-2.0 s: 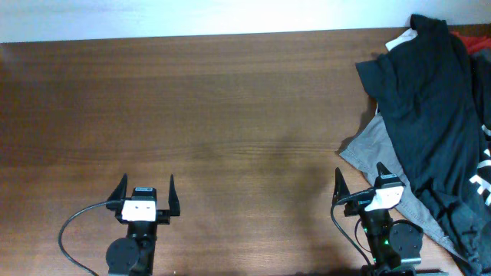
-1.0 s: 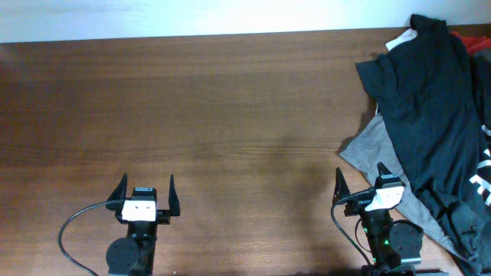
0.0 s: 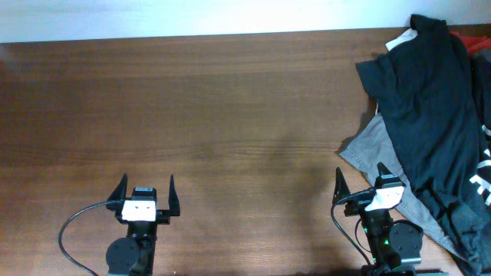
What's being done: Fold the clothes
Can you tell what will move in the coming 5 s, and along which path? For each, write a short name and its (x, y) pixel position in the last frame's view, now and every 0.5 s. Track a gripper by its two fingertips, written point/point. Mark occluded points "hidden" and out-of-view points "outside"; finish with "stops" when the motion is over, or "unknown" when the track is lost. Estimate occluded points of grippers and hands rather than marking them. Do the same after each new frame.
robot's left gripper: (127, 175)/(170, 176) (127, 175)/(170, 176) (127, 175)/(170, 176) (127, 175)/(170, 176) (132, 174)/(174, 177) (134, 170)/(176, 174) (142, 165)/(182, 171) (151, 162)/(190, 169) stops
robot's right gripper: (338, 169)/(378, 164) (338, 169)/(378, 164) (338, 169)/(378, 164) (338, 169)/(378, 164) (338, 170)/(377, 164) (341, 171)/(380, 167) (346, 164)/(388, 162) (402, 160)/(443, 181) (436, 178)/(470, 206) (428, 187)/(460, 209) (445, 199)/(445, 199)

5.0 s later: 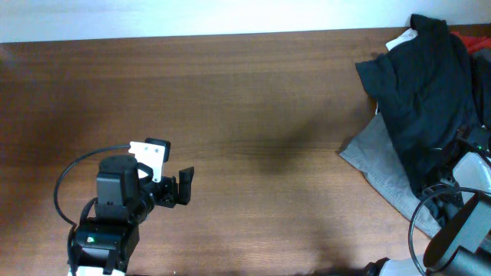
dark Nike T-shirt: (439, 126) (433, 110) (398, 108) (372, 120) (365, 120) (364, 120) (364, 120) (364, 120) (347, 116) (330, 111) (286, 111)
robot's left gripper: (152, 162)/(191, 169) (151, 153)/(190, 161) (148, 144)/(188, 152) (159, 145)/(196, 154) (212, 162)/(243, 176) (233, 179)/(264, 181) (243, 183)/(274, 185) (260, 183)/(285, 187) (278, 181)/(280, 181) (222, 153)/(222, 153) (118, 134)/(149, 118)
robot's right gripper: (445, 199)/(445, 199) (392, 138)/(392, 138) (264, 142)/(265, 142) (266, 131)/(288, 125) (367, 129)/(402, 139) (399, 136)/(437, 152) stops

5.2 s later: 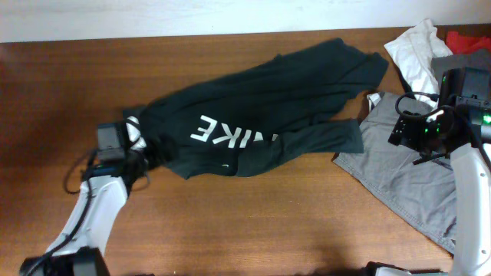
dark Nike T-shirt: (261, 112) (261, 112) (253, 113) (234, 120) (229, 121) (228, 121) (228, 121) (227, 121) (224, 122) (215, 127) (210, 129)
robot's left gripper: (150, 158)/(178, 145) (177, 165)/(200, 151) (171, 166)/(171, 166) (87, 141)/(111, 116) (156, 153)/(186, 137) (195, 159)/(223, 144) (199, 154)/(210, 147) (204, 155)/(204, 155) (152, 174)/(152, 174) (117, 190)/(117, 190) (107, 187)/(107, 187)
robot's right gripper: (397, 136)/(435, 153) (396, 136)/(435, 153) (396, 136)/(435, 153) (396, 136)/(435, 153) (396, 136)/(435, 153) (396, 136)/(435, 153) (396, 136)/(435, 153) (396, 136)/(435, 153) (395, 136)/(433, 153) (366, 135)/(400, 146) (330, 146)/(354, 151)

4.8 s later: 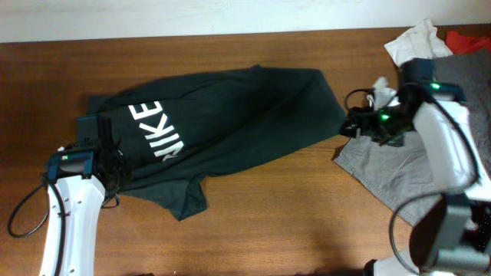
light grey shorts: (428, 169) (428, 169) (432, 169) (447, 169) stops
robot's left gripper: (109, 189)/(109, 189) (106, 186)/(106, 186) (108, 186)/(108, 186) (108, 186)/(108, 186) (108, 186)/(108, 186) (108, 186)/(108, 186) (108, 186)/(108, 186) (108, 186)/(108, 186) (108, 186)/(108, 186) (108, 185)/(108, 185) (102, 152)/(102, 152)
robot's right gripper: (341, 132)/(370, 138) (332, 159)/(354, 163) (346, 166)/(370, 171) (416, 147)/(439, 161) (420, 134)/(443, 149) (373, 106)/(403, 114) (342, 123)/(368, 126) (332, 129)/(354, 130) (332, 129)/(350, 129) (338, 134)/(338, 134) (371, 102)/(371, 102)

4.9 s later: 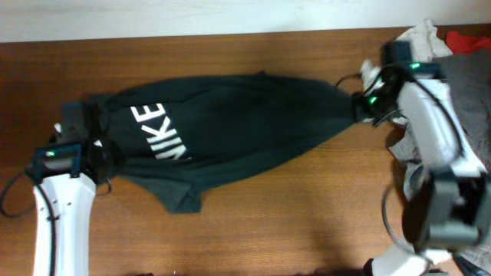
dark Nike T-shirt: (213, 131) (225, 137) (236, 143) (223, 83) (210, 23) (230, 72) (245, 111) (239, 119) (239, 133) (239, 130) (239, 122)
robot's left gripper: (108, 165)/(108, 165) (42, 124)/(42, 124) outside (63, 31)/(63, 31) outside (126, 91)/(126, 91) (132, 165)/(132, 165) (113, 190)/(113, 190) (95, 193)/(95, 193) (95, 164)/(95, 164) (107, 143)/(107, 143)
robot's right gripper: (361, 113)/(361, 113) (411, 90)/(411, 90) (473, 92)/(473, 92) (402, 44)/(402, 44) outside (385, 99)/(385, 99) (368, 158)/(369, 159) (373, 177)/(373, 177) (392, 195)/(392, 195) (386, 176)/(386, 177) (377, 149)/(377, 149)

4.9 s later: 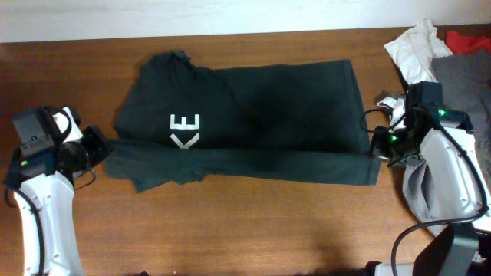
robot's left gripper: (105, 144)/(105, 144) (117, 138)/(117, 138) (129, 137)/(129, 137) (122, 131)/(122, 131) (121, 153)/(142, 138) (133, 167)/(153, 151) (133, 167)/(153, 151) (139, 170)/(159, 154) (158, 173)/(180, 161) (184, 159)/(209, 164) (185, 159)/(206, 165)
robot's right gripper: (377, 156)/(378, 156) (369, 142)/(369, 142) (357, 141)/(358, 141) (365, 142)/(367, 142) (361, 143)/(374, 146) (364, 141)/(366, 142) (361, 132)/(363, 132) (350, 136)/(359, 138) stops

